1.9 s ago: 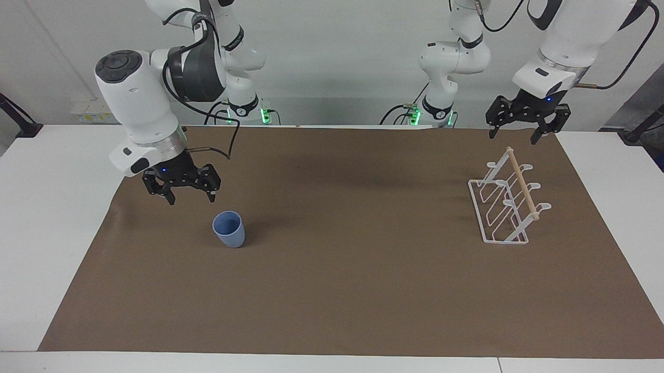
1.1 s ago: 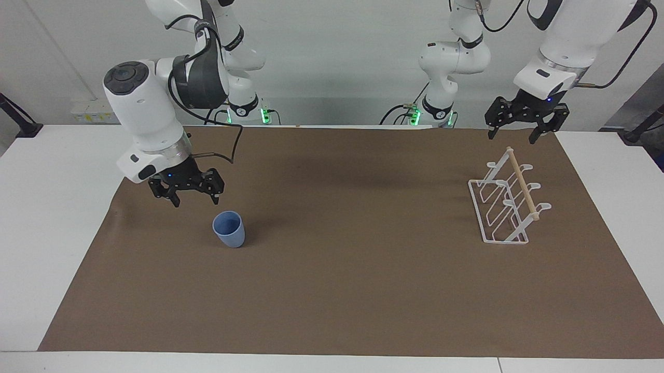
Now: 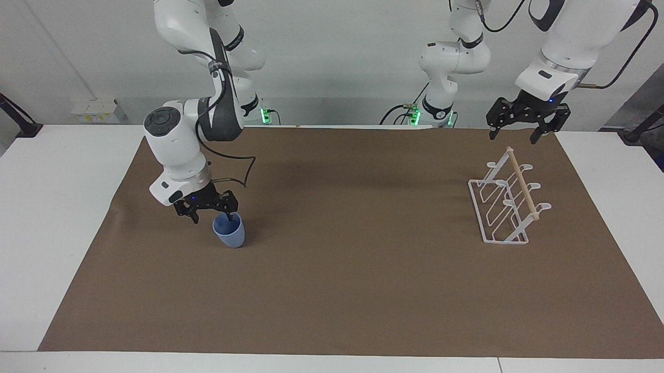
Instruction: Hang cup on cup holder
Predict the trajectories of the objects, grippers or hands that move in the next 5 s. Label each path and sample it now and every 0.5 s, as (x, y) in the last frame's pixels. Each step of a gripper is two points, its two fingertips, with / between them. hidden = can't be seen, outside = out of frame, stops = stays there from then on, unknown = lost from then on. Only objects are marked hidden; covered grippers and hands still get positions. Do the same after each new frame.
blue plastic cup: (229, 229) (229, 229) (229, 229) (228, 227) (227, 224) (223, 220) (221, 209) (240, 182) (283, 158) (344, 144) (390, 143)
robot's left gripper: (494, 137)/(532, 140) (496, 137)/(534, 140) (496, 137)/(534, 140) (496, 137)/(534, 140) (496, 137)/(534, 140) (496, 137)/(534, 140) (496, 137)/(533, 140) (494, 136)/(532, 141) (483, 135)/(520, 148) (458, 131)/(487, 155) (422, 118)/(436, 145)
robot's right gripper: (198, 222)/(230, 219) (197, 221)/(228, 219) (195, 223)/(226, 221) (206, 224)/(220, 223) (213, 223)/(215, 223) (211, 221)/(213, 221) (203, 208)/(206, 208) (223, 180)/(225, 180) (267, 159)/(269, 158) (325, 147)/(326, 146) (375, 146)/(376, 145)

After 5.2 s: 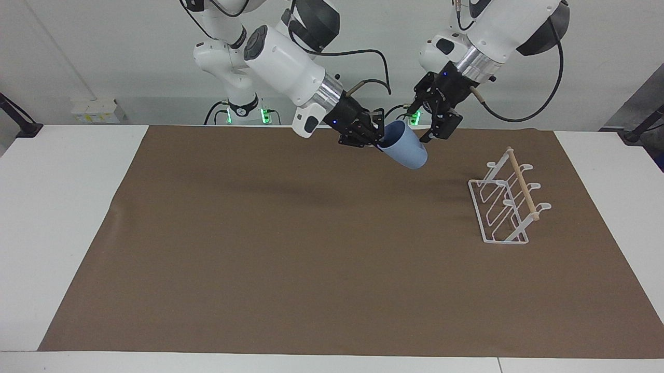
blue plastic cup: (403, 145) (403, 149) (403, 149) (402, 150) (401, 150) (400, 150) (400, 151) (407, 153) (438, 160) (479, 161) (514, 154)
robot's left gripper: (411, 113)/(423, 141) (405, 120)/(418, 146) (411, 128)/(427, 153) (404, 136)/(421, 162) (399, 143)/(415, 168) (399, 145)/(414, 168) (400, 146)/(414, 168) (404, 148)/(419, 169) (441, 155)/(455, 173) (482, 152)/(495, 170) (520, 141)/(534, 159)
robot's right gripper: (385, 148)/(387, 147) (385, 152)/(387, 151) (385, 152)/(387, 151) (385, 153)/(386, 152) (384, 153)/(386, 152) (384, 154)/(385, 153) (377, 157)/(384, 155) (375, 159)/(383, 155) (370, 162)/(379, 158) (323, 161)/(331, 157) (258, 164)/(267, 161)

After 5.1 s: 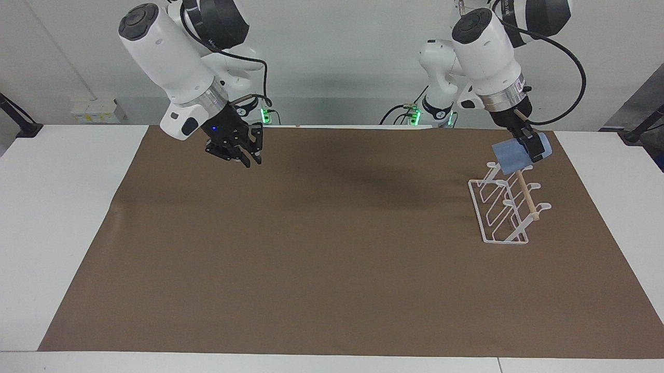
blue plastic cup: (521, 152) (522, 158) (529, 178) (530, 191) (522, 196) (496, 214) stops
robot's left gripper: (523, 140)/(538, 158) (526, 146)/(540, 162) (533, 166)/(545, 181) (535, 176)/(544, 192) (531, 177)/(543, 193) (529, 175)/(543, 190) (511, 160)/(539, 164) (497, 149)/(531, 152) (497, 149)/(531, 152) (490, 149)/(525, 152) (488, 157)/(521, 160)
robot's right gripper: (249, 165)/(259, 162) (220, 166)/(231, 164) (202, 167)/(221, 164) (188, 166)/(225, 160) (189, 166)/(226, 160) (187, 166)/(225, 160) (187, 166)/(225, 160) (185, 165)/(222, 160) (157, 164)/(193, 168) (144, 167)/(181, 166) (140, 167)/(178, 166)

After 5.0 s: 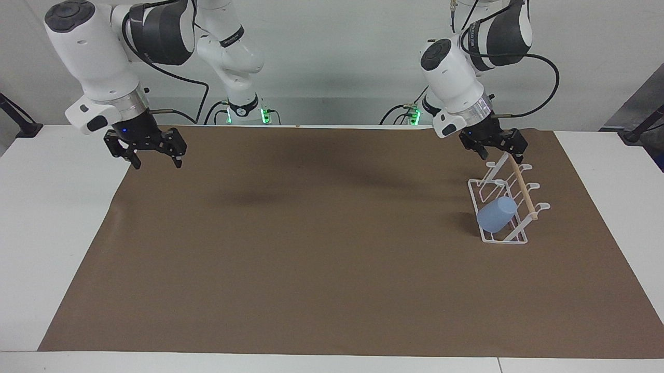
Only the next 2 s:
robot's left gripper: (488, 157)/(521, 160) (486, 154)/(521, 157) (488, 148)/(525, 151) (495, 144)/(530, 143) (493, 137)/(528, 137)

